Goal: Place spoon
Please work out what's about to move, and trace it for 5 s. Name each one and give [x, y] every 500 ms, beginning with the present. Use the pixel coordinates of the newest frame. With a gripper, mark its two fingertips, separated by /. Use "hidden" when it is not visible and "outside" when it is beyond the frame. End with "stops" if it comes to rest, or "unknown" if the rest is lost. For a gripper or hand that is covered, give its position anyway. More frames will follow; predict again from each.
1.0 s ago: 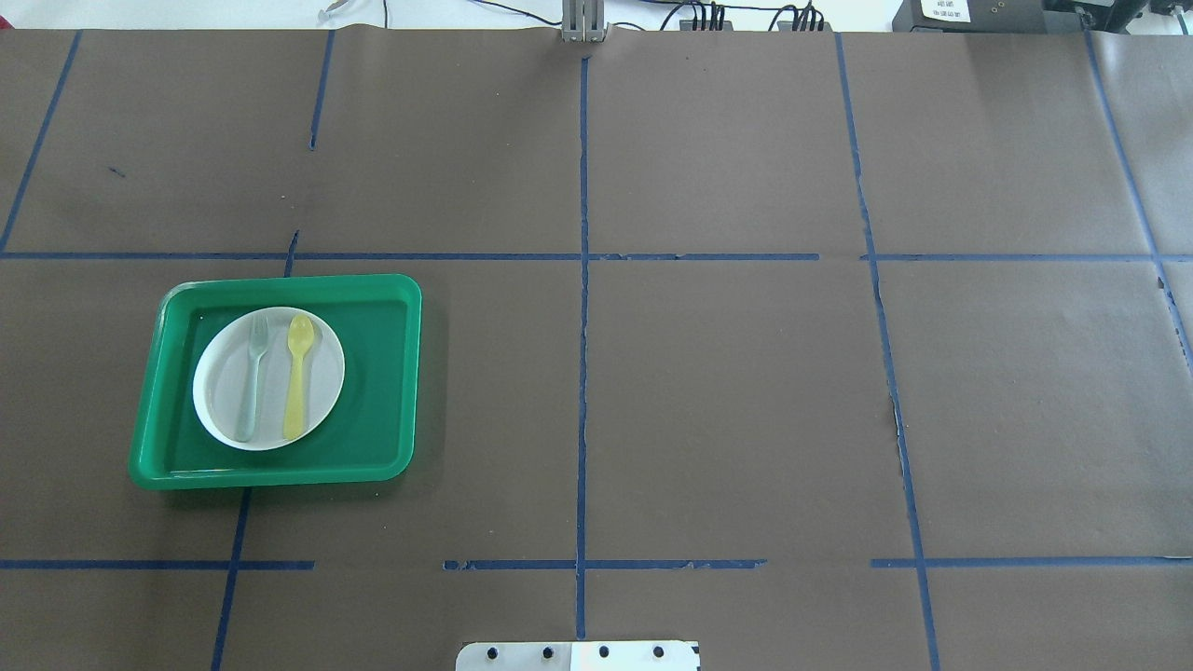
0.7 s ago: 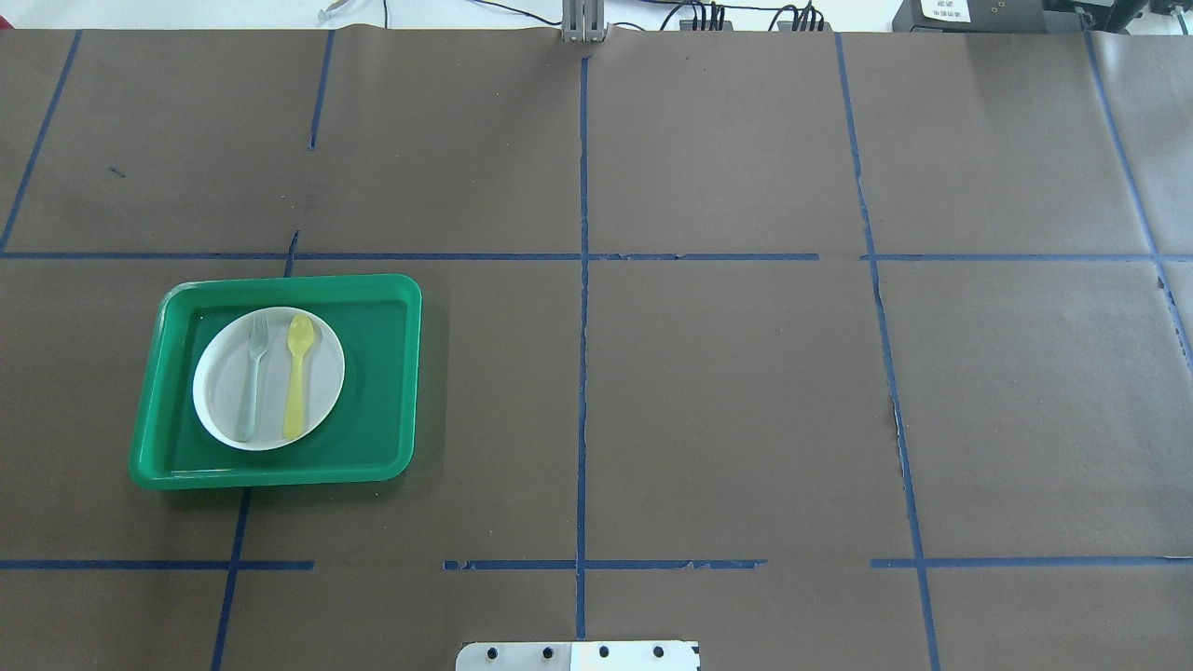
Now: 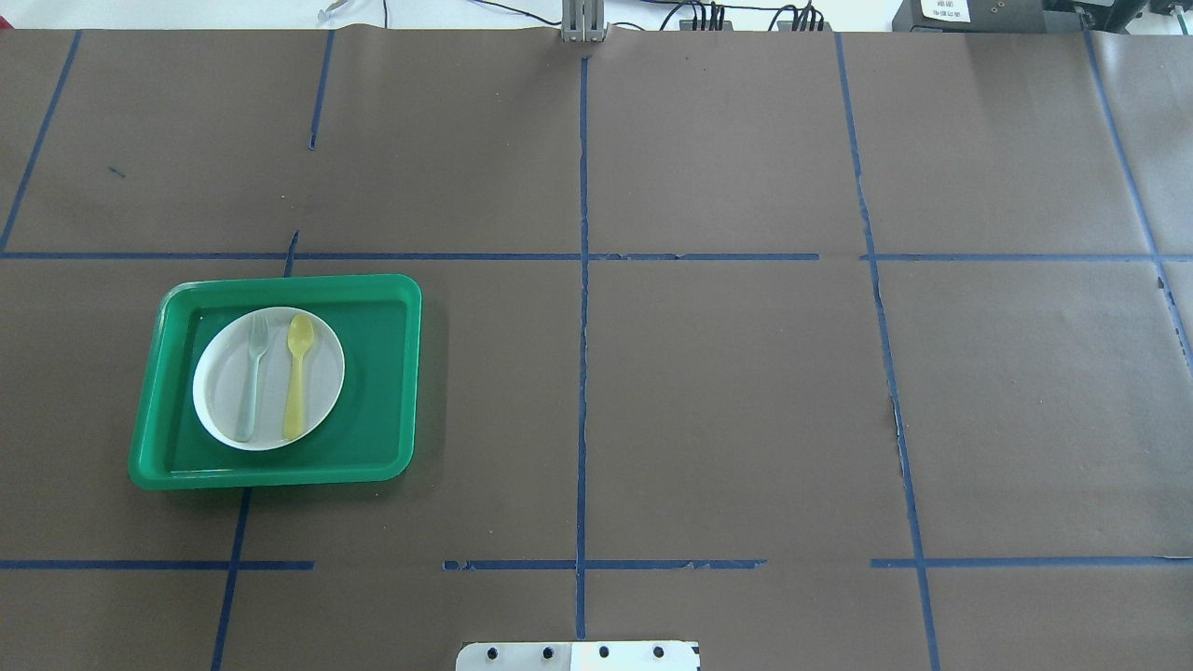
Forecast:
yellow plastic spoon: [298, 375] [298, 375] [298, 375] [298, 375] [298, 375] [298, 375] [298, 373] [309, 361] [353, 353] [361, 362] [369, 371]
robot's left gripper: outside [16, 275]/[91, 282] [193, 314]/[262, 312] [247, 348]/[311, 344] [281, 367]/[311, 366] [286, 373]/[313, 372] [294, 371]/[305, 371] [304, 358]/[315, 357] [351, 353]/[362, 352] [352, 365]/[374, 363] [302, 346]/[374, 344]

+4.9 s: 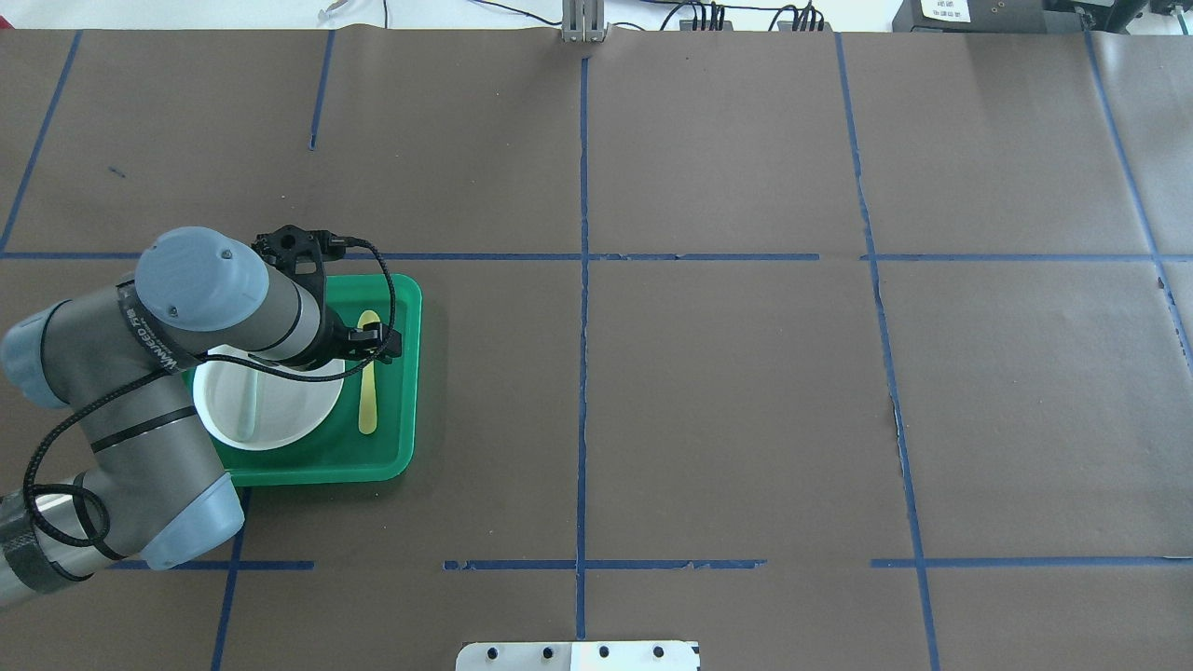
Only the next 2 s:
robot's left gripper: [316, 357]/[383, 353] [140, 263]/[215, 274] outside outside outside

